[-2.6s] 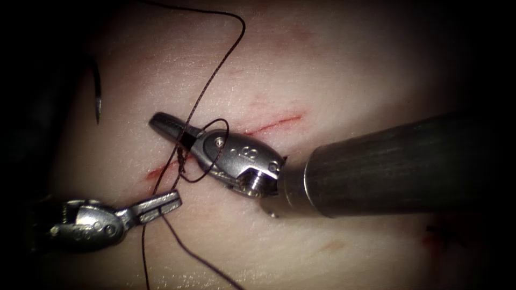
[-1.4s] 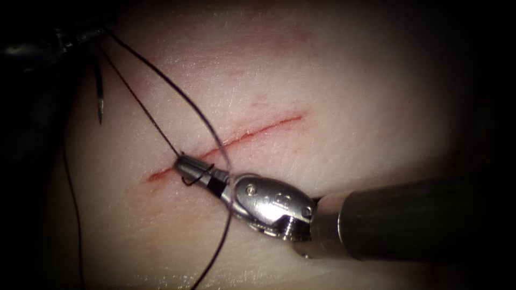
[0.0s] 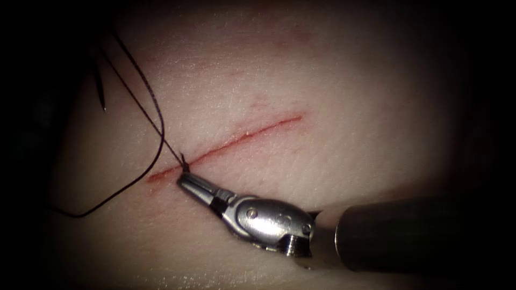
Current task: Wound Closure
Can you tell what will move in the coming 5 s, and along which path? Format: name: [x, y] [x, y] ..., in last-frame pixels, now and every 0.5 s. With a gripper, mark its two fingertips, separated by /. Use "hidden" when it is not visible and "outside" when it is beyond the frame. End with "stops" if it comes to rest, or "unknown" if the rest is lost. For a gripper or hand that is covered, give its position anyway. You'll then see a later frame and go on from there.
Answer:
long black suture thread: [132, 137] [145, 154] [131, 162] [141, 125] [135, 146] [123, 173] [106, 193] [127, 212] [198, 236] [262, 249] [326, 262]
short black thread tail: [189, 179] [198, 174] [202, 172] [202, 172] [202, 172] hidden [197, 184] [198, 184] [201, 179] stops
left gripper: [101, 16]/[104, 24] [98, 15]/[101, 23] [83, 24]/[87, 32] [80, 122]/[83, 134] [71, 202]/[73, 215] [51, 230]/[52, 245] [36, 246]/[39, 260] [36, 253]/[39, 267] outside outside [345, 198]/[332, 289]
right gripper: [184, 172]/[178, 183] [202, 184]/[184, 220] [222, 182]/[199, 229] [217, 147]/[193, 197] [187, 124]/[164, 174] [159, 117]/[141, 165] [124, 129]/[115, 161] [149, 140]/[142, 167] [234, 131]/[220, 185] [297, 118]/[280, 170] [360, 106]/[340, 155]

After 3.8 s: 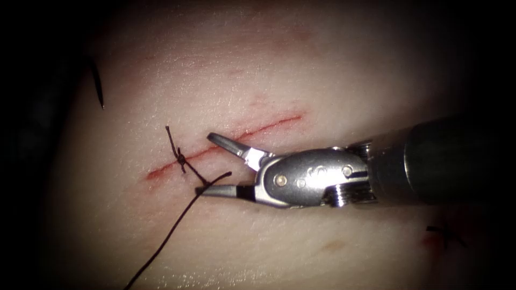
long black suture thread: [173, 230] [236, 243] [300, 256] [337, 265] stops
short black thread tail: [201, 179] [201, 179] [201, 179] [202, 179] [202, 179] [202, 179] [196, 178] [189, 177] [185, 179] [182, 183] [180, 187]
left gripper: outside outside outside [281, 208]/[277, 289] [204, 158]/[221, 224] [202, 149]/[218, 199] [198, 159]/[207, 187] [190, 170]/[193, 179] [183, 176]/[186, 184] [183, 181]/[186, 190] [184, 185]/[187, 194]
right gripper: [209, 135]/[196, 191] [272, 123]/[256, 176] [335, 111]/[316, 161] [366, 107]/[347, 155] [313, 120]/[295, 170] [293, 124]/[275, 174] [264, 124]/[250, 175] [226, 126]/[218, 177] [176, 134]/[175, 185] [148, 142]/[151, 194] [134, 150]/[142, 202]

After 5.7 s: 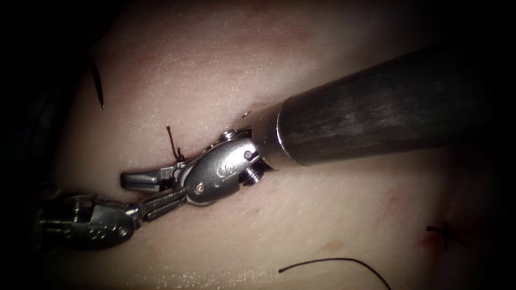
long black suture thread: [336, 265] [336, 265] [336, 265] [336, 265] [336, 265] [317, 245] [241, 165] stops
short black thread tail: [179, 192] [122, 173] [97, 169] [94, 173] stops
left gripper: [183, 190]/[186, 200] [125, 171]/[128, 180] [93, 156]/[102, 179] [79, 145]/[98, 190] [57, 130]/[79, 180] [73, 93]/[99, 146] [84, 87]/[111, 140] [90, 84]/[112, 141] [96, 83]/[106, 140] [102, 82]/[100, 140] [103, 62]/[93, 110]
right gripper: [121, 176]/[122, 185] [200, 164]/[196, 205] [244, 164]/[237, 218] [264, 172]/[256, 226] [299, 200]/[296, 216] [316, 186]/[302, 240] [315, 185]/[300, 238] [312, 193]/[296, 245] [311, 198]/[294, 249] [309, 203]/[292, 253] [305, 207]/[289, 257]

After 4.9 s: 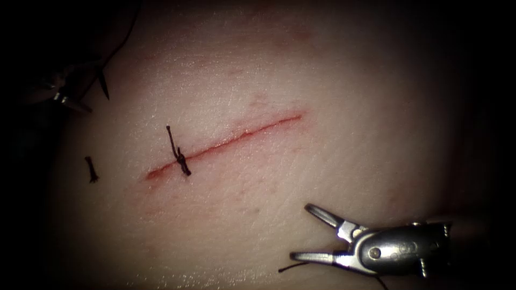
curved suture needle: [95, 66] [95, 66] [95, 66] [100, 85] [132, 113] [182, 124] [232, 134] [252, 139] stops
long black suture thread: [238, 164] [239, 164] [241, 164] [234, 153] [226, 113] [248, 121] [269, 130] [268, 137] [261, 140] stops
left gripper: [102, 62]/[92, 110] [107, 63]/[96, 108] [115, 59]/[103, 102] [120, 86]/[118, 94] [164, 118]/[156, 130] [223, 122]/[210, 137] [282, 126]/[265, 144] [266, 117]/[256, 165] [236, 162]/[242, 212] [246, 184]/[258, 223] [267, 163]/[281, 205]
right gripper: [306, 206]/[290, 256] [302, 209]/[286, 259] [298, 213]/[283, 263] [301, 213]/[285, 263] [313, 209]/[298, 259] [333, 209]/[317, 259] [352, 209]/[336, 259] [354, 209]/[336, 259] [344, 209]/[326, 259] [339, 209]/[321, 259] [336, 211]/[318, 260]

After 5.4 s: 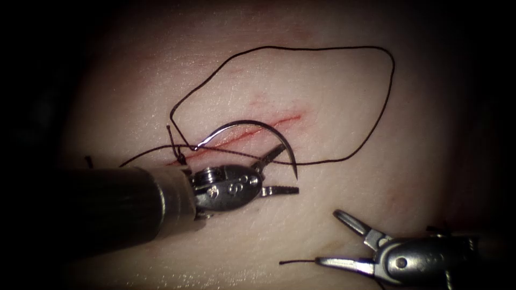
curved suture needle: [252, 139] [251, 138] [249, 137] [236, 144] [220, 160] [225, 169] [226, 176] [224, 175] [248, 165] [304, 138] [325, 132]
long black suture thread: [261, 140] [268, 144] [275, 147] [275, 152] [274, 163] [282, 177] [283, 185] [276, 189] [272, 190] [281, 181] [291, 173]
left gripper: [284, 147]/[298, 190] [290, 146]/[301, 176] [296, 145]/[304, 162] [292, 147]/[298, 158] [281, 154]/[287, 165] [285, 158]/[292, 169] [289, 163]/[295, 174] [285, 166]/[292, 178] [259, 165]/[285, 199] [203, 186]/[257, 253] [190, 188]/[238, 265]
right gripper: [335, 212]/[316, 261] [331, 214]/[312, 262] [328, 216]/[309, 263] [323, 216]/[303, 259] [290, 198]/[271, 232] [247, 165]/[227, 202] [246, 152]/[221, 198] [245, 157]/[227, 192] [267, 158]/[258, 176] [327, 135]/[315, 151] [342, 121]/[333, 136]

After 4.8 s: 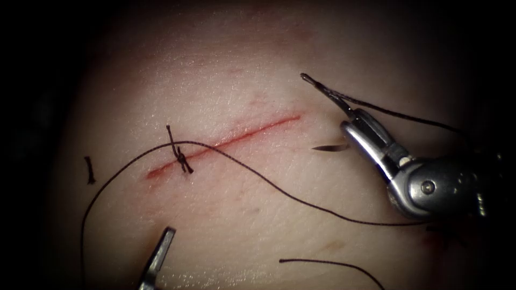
curved suture needle: [336, 115] [307, 156] [296, 140] [287, 145] [283, 150] [274, 156] [270, 155] [258, 153] [252, 151] [245, 159] [244, 171]
long black suture thread: [286, 176] [298, 169] [297, 160] [294, 161] [292, 162] [289, 165] [288, 164] [282, 157] [277, 150] [276, 155] [277, 160]
left gripper: [171, 228]/[226, 289] [218, 129]/[256, 226] [257, 120]/[268, 198] [277, 140]/[276, 196] [286, 158]/[285, 194] [290, 177]/[287, 198] [285, 184]/[283, 196] [275, 178]/[274, 189] [270, 162]/[272, 171] [259, 159]/[263, 168] [252, 167]/[256, 175]
right gripper: [356, 111]/[343, 124] [322, 135]/[318, 153] [308, 119]/[306, 140] [300, 124]/[297, 142] [296, 128]/[293, 145] [287, 132]/[284, 148] [290, 130]/[286, 160] [297, 125]/[290, 177] [309, 122]/[286, 162] [278, 124]/[250, 177] [252, 125]/[235, 163]

